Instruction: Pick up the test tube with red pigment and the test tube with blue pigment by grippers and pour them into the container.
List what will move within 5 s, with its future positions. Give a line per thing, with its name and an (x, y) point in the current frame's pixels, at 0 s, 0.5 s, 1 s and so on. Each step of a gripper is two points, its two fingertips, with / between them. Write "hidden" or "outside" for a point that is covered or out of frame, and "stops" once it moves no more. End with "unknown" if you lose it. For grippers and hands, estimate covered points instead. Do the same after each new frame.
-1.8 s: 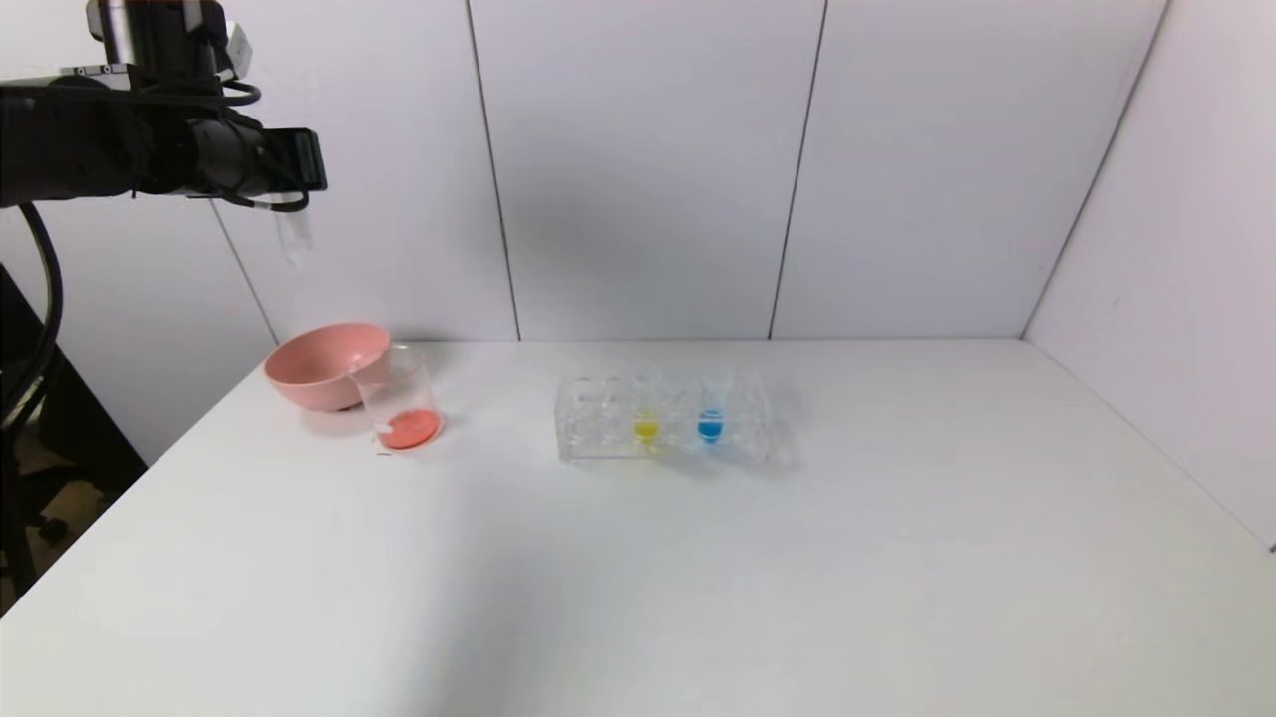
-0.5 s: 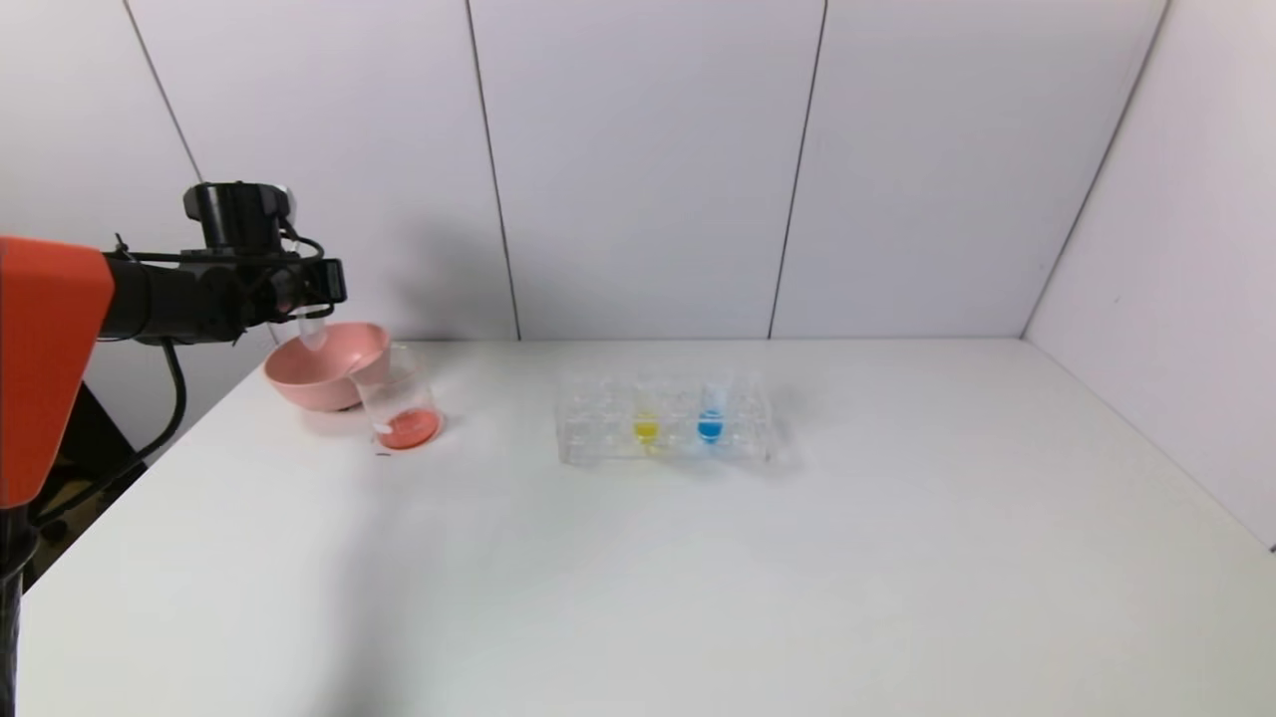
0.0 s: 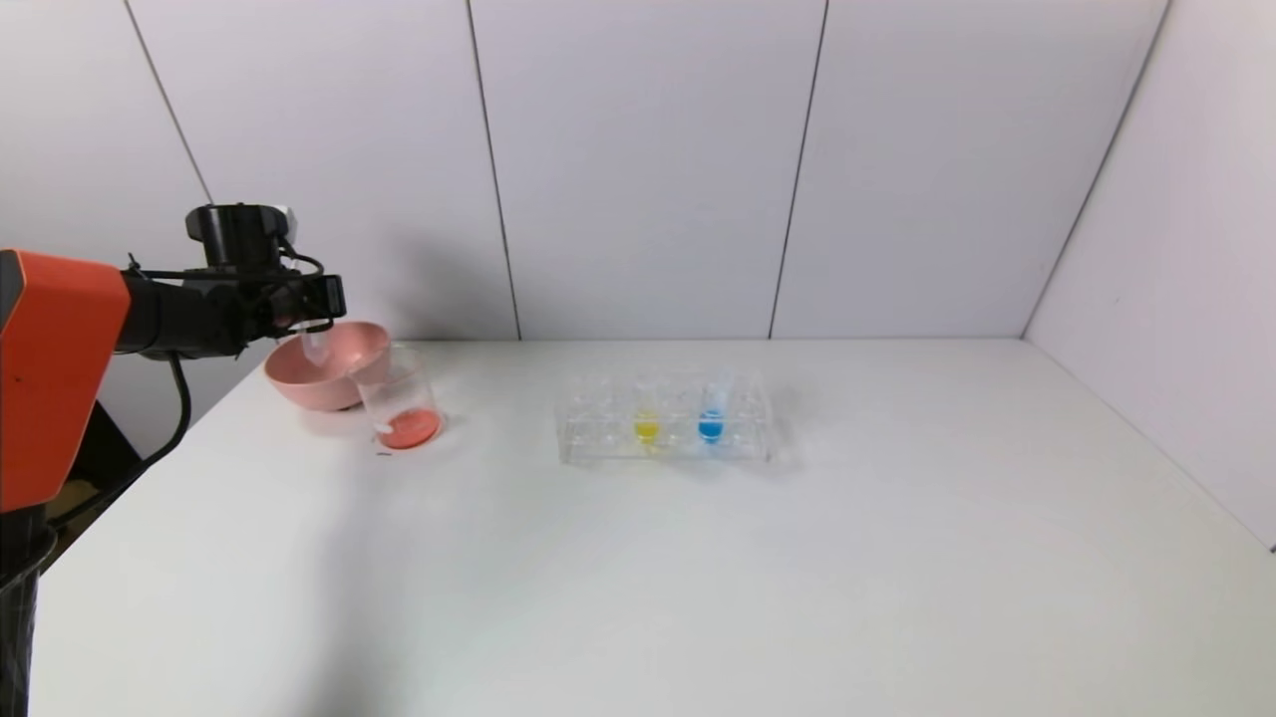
empty clear test tube: (311, 325) (347, 358) (349, 361) (349, 361) (349, 361) (349, 361) hidden hidden (349, 361) stops
robot's left gripper: (306, 294)/(329, 293) (280, 291)/(350, 286) (267, 265)/(350, 259) (227, 222)/(323, 217) (226, 209)/(332, 207) (301, 232)/(404, 240) (376, 278)/(476, 302) (443, 340)/(540, 385) (474, 372)/(569, 426) (537, 362)/(634, 417) (607, 376)/(704, 426)

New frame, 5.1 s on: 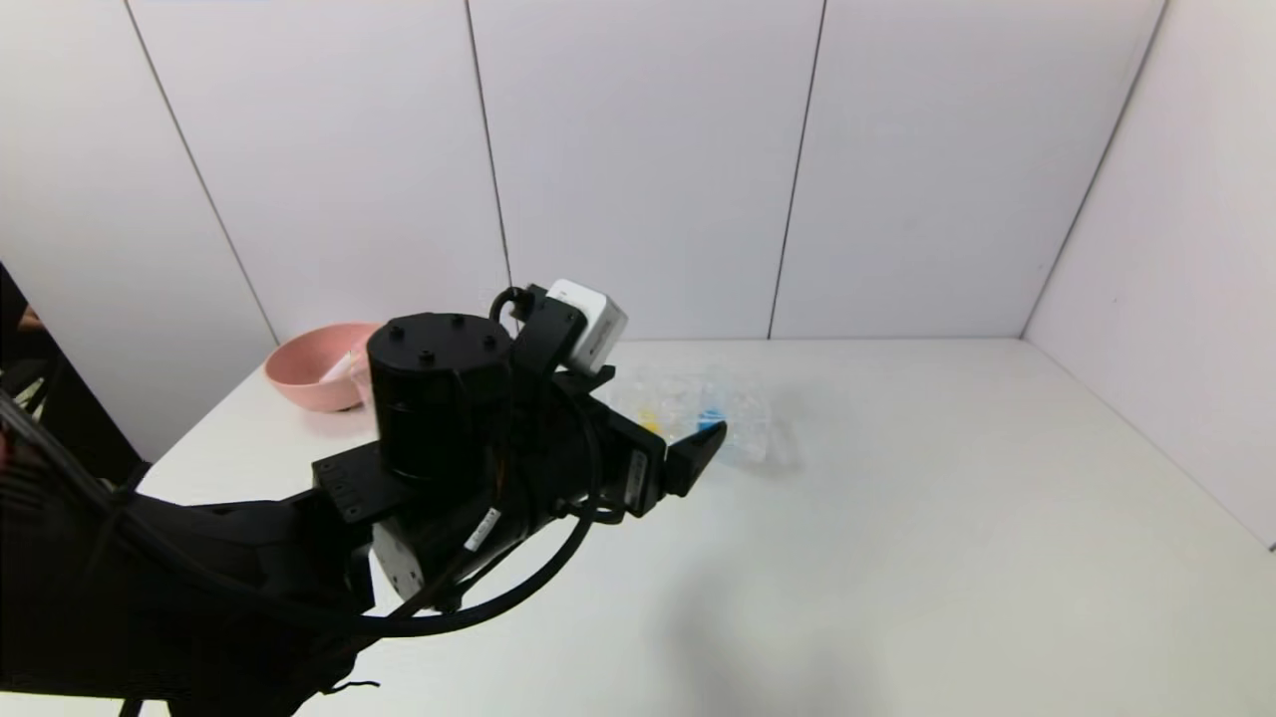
robot's left gripper: (620, 381)/(717, 430) (653, 390)/(754, 424) (673, 389)/(770, 414) (692, 397)/(785, 421) (699, 395)/(788, 417) (695, 389)/(781, 407) (695, 385)/(780, 403) (695, 385)/(778, 403) (690, 379)/(773, 395) (687, 379)/(768, 395) (689, 376)/(749, 386)

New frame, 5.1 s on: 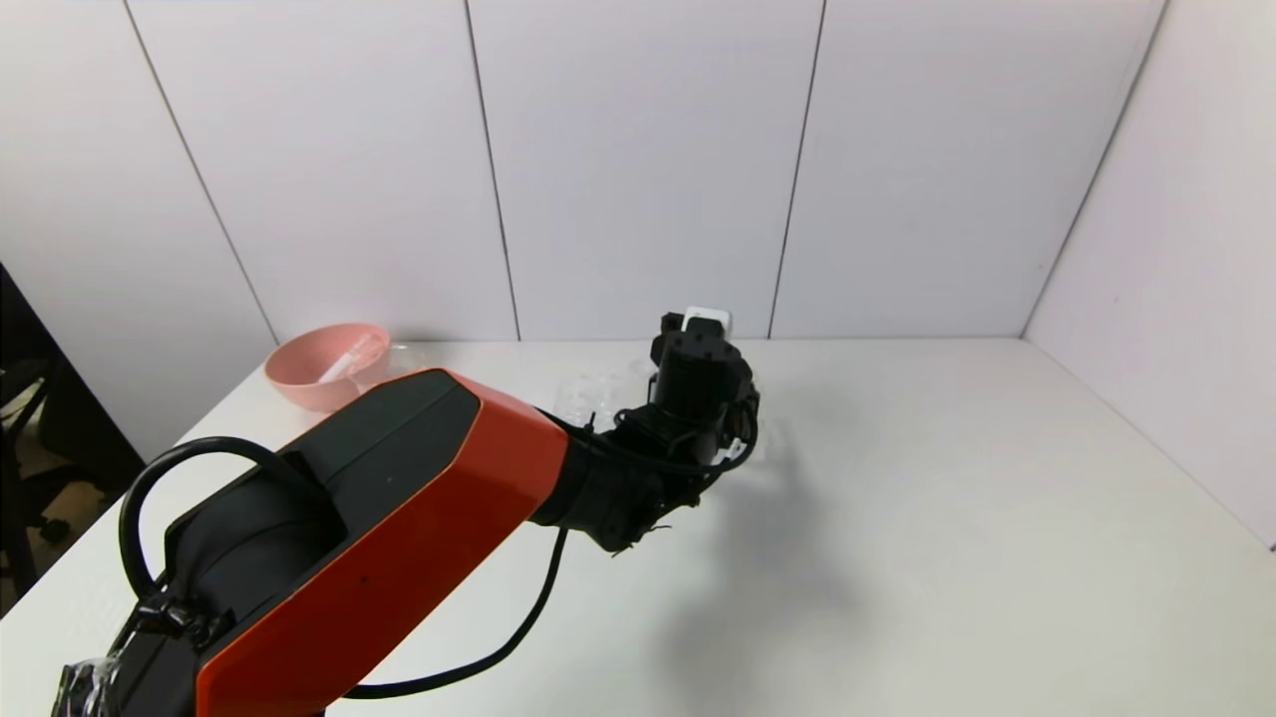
test tube with blue pigment: hidden hidden hidden hidden hidden hidden hidden hidden (541, 208) (431, 203) (343, 215)
robot's left gripper: (692, 375)/(743, 384) (705, 377)/(726, 380) (703, 376)/(724, 380) (708, 361)/(730, 365) (715, 337)/(738, 341) (714, 309)/(738, 313) (708, 266)/(733, 270) (644, 209)/(670, 213) (529, 175)/(554, 177) (420, 172)/(446, 175) (329, 189)/(355, 191)

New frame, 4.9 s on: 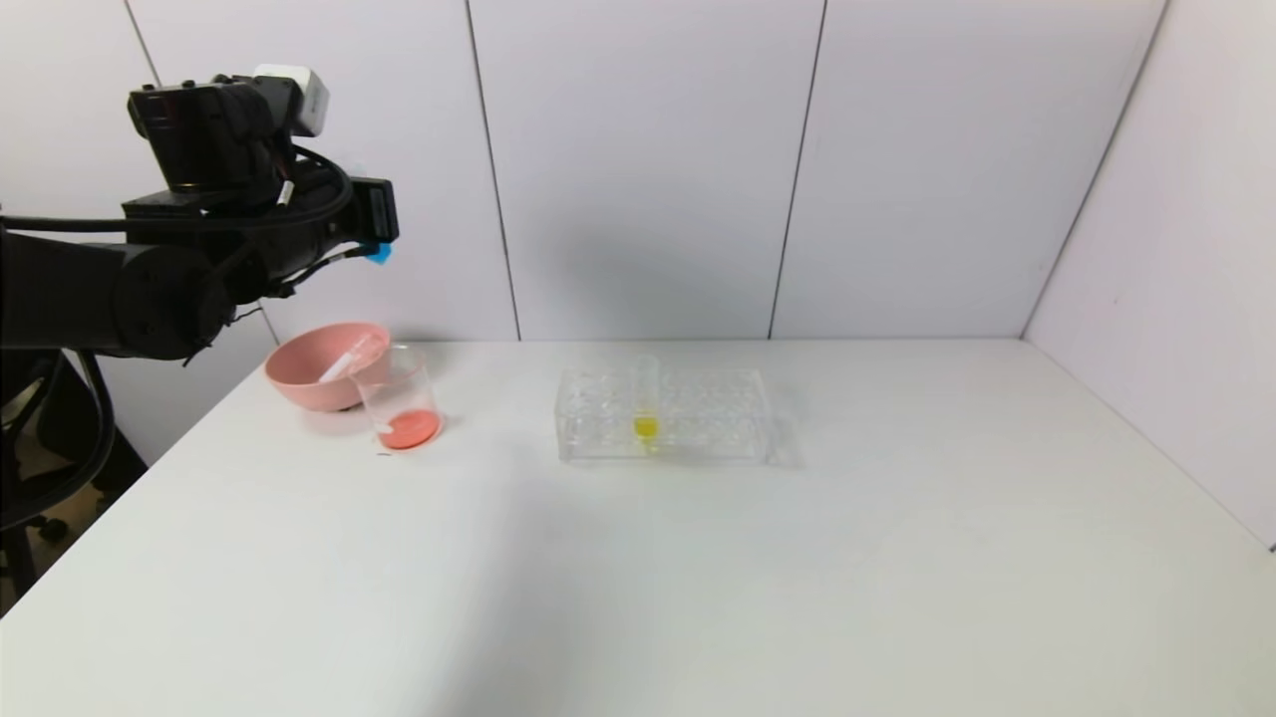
test tube with blue pigment: (359, 211) (299, 224) (287, 235) (278, 245) (271, 253) (272, 254) (275, 253) (271, 251) (275, 264) (289, 276) (294, 279)
robot's left gripper: (351, 185)/(376, 187) (290, 200)/(315, 201) (271, 219)/(296, 220) (260, 228)/(286, 228) (260, 229)/(285, 229) (258, 231)/(283, 232) (281, 240)/(305, 241) (278, 229)/(299, 236) (289, 243)/(306, 253) (309, 256)/(322, 270) (313, 264)/(324, 281)

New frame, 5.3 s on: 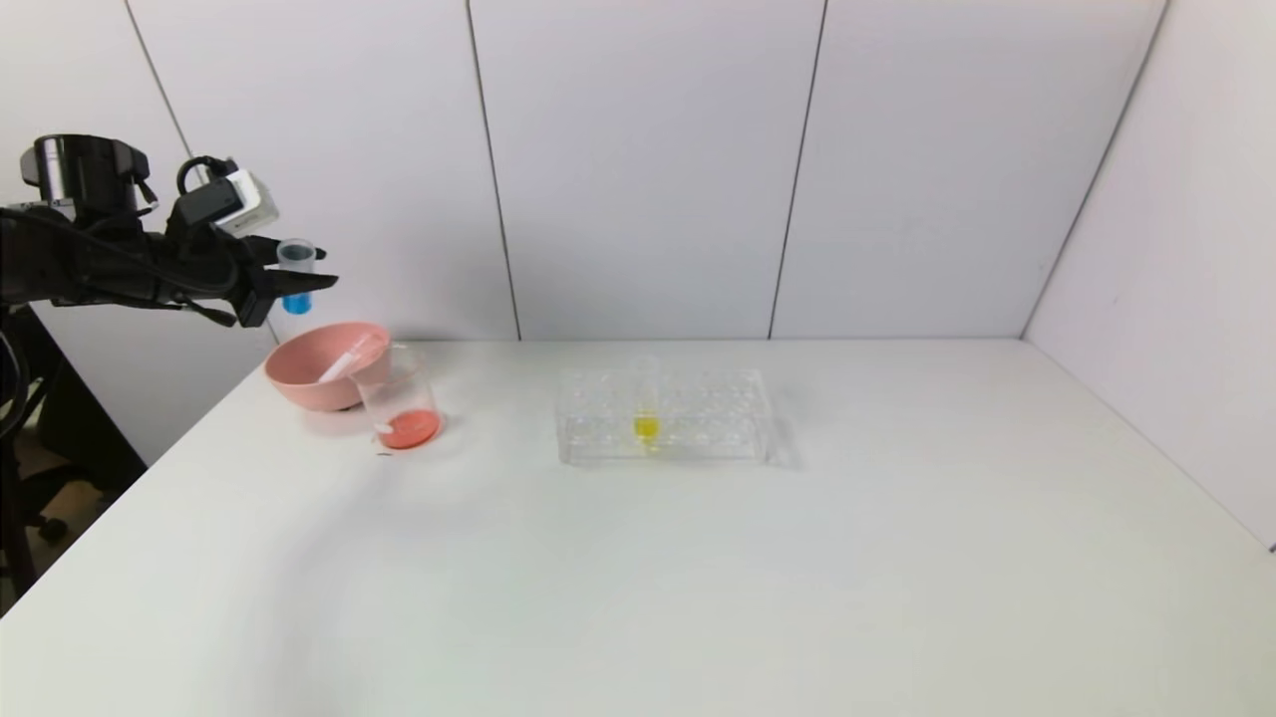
test tube with blue pigment: (297, 277) (294, 280) (286, 283) (268, 287) (253, 292) (256, 297) (267, 302) (269, 305) (266, 306) (260, 312) (255, 318)
robot's left gripper: (318, 259)/(327, 277) (319, 261)/(325, 280) (311, 267)/(317, 287) (297, 272)/(302, 292) (283, 280)/(286, 301) (288, 286)/(290, 307) (302, 288)/(304, 309) (305, 289)/(307, 310) (297, 290)/(299, 311) (290, 293)/(291, 315) (289, 308)/(289, 330)

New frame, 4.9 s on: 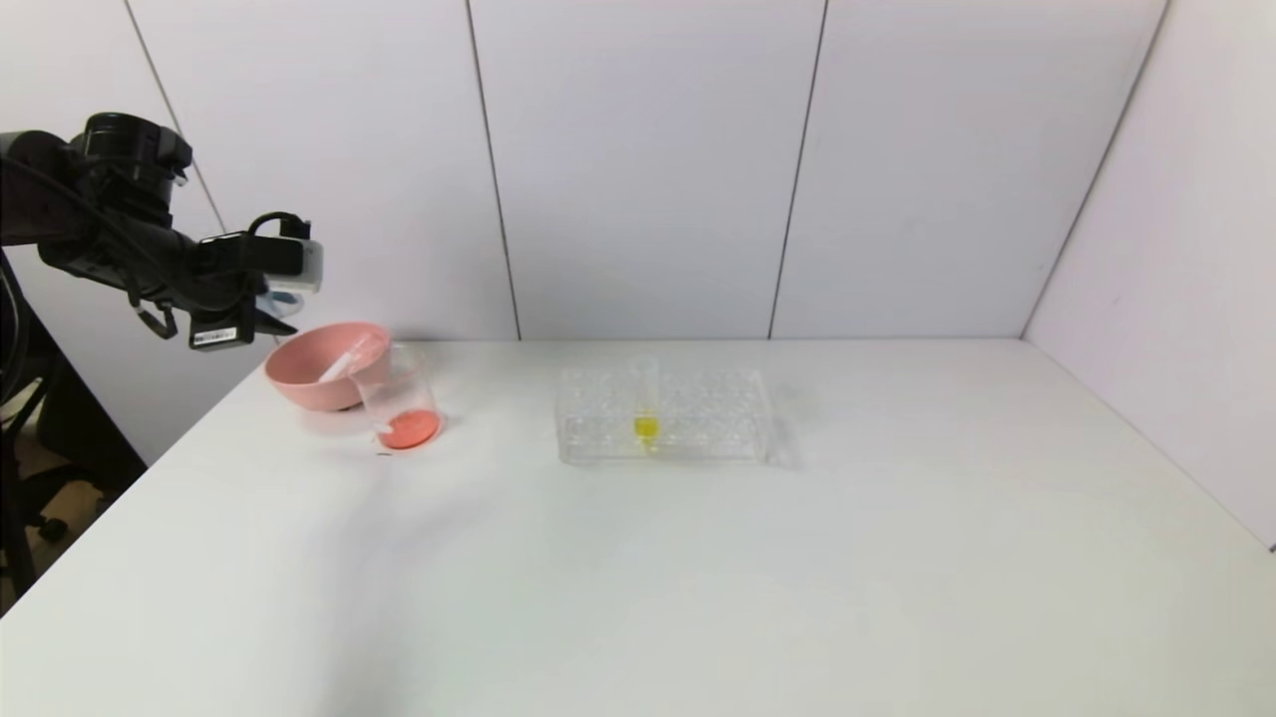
test tube with blue pigment: (255, 317) (253, 330) (251, 343) (260, 349) (264, 353) (265, 355) (277, 354) (285, 351) (295, 353) stops
robot's left gripper: (290, 306)/(289, 327) (289, 317)/(288, 338) (287, 334)/(285, 355) (292, 341)/(291, 362) (299, 346)/(298, 367) (301, 351)/(299, 372) (312, 346)/(311, 367) (320, 347)/(320, 367) (326, 348)/(326, 368) (330, 344)/(331, 364) (331, 339)/(331, 359)

